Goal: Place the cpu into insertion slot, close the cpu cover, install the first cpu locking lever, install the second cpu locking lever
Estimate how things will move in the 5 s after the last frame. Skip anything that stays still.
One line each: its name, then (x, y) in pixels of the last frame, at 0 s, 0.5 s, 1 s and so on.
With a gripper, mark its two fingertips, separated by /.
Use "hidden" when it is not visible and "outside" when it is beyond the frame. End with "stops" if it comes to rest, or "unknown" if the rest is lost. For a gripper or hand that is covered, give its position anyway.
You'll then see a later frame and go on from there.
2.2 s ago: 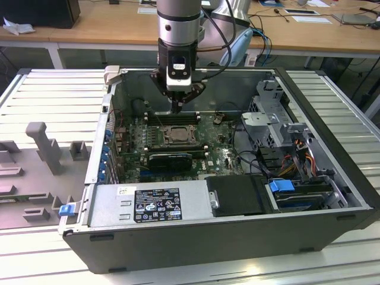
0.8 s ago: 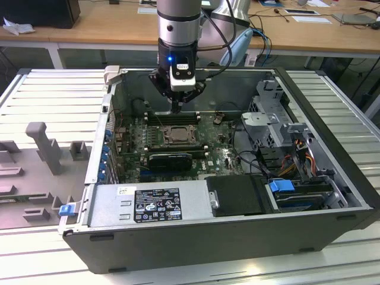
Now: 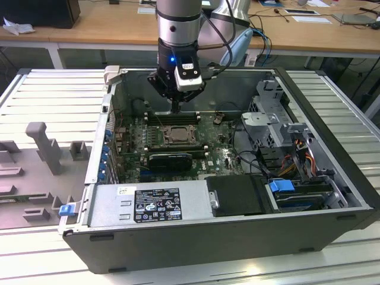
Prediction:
gripper: (176, 113)/(176, 113) (176, 113)/(176, 112) (176, 113)/(175, 112) (175, 113)/(175, 113) (175, 113)/(175, 113) (175, 113)/(175, 113) (173, 113)/(173, 113) (172, 113)/(172, 113) (167, 113)/(167, 113) (165, 113)/(165, 113) (161, 115)/(161, 115)

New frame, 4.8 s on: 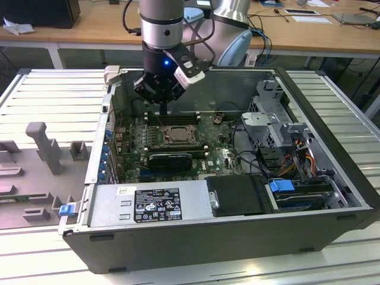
metal cpu locking lever: (160, 121) (160, 121) (160, 121) (160, 121) (160, 121) (160, 121) (160, 121) (164, 121) (168, 121) (171, 121) (175, 121)
gripper: (164, 114)/(164, 114) (161, 116)/(160, 116) (157, 117)/(157, 117) (153, 117)/(153, 117) (148, 117)/(148, 117) (147, 116)/(147, 116) (147, 115)/(147, 115) (147, 114)/(147, 114) (151, 113)/(151, 113) (160, 113)/(160, 113) (169, 113)/(169, 113)

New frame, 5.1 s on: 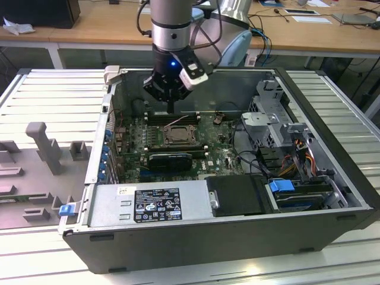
gripper: (172, 113)/(172, 113) (175, 112)/(174, 112) (176, 115)/(176, 115) (177, 117)/(176, 117) (179, 117)/(179, 117) (181, 118)/(181, 118) (184, 121)/(183, 121) (184, 122)/(184, 122) stops

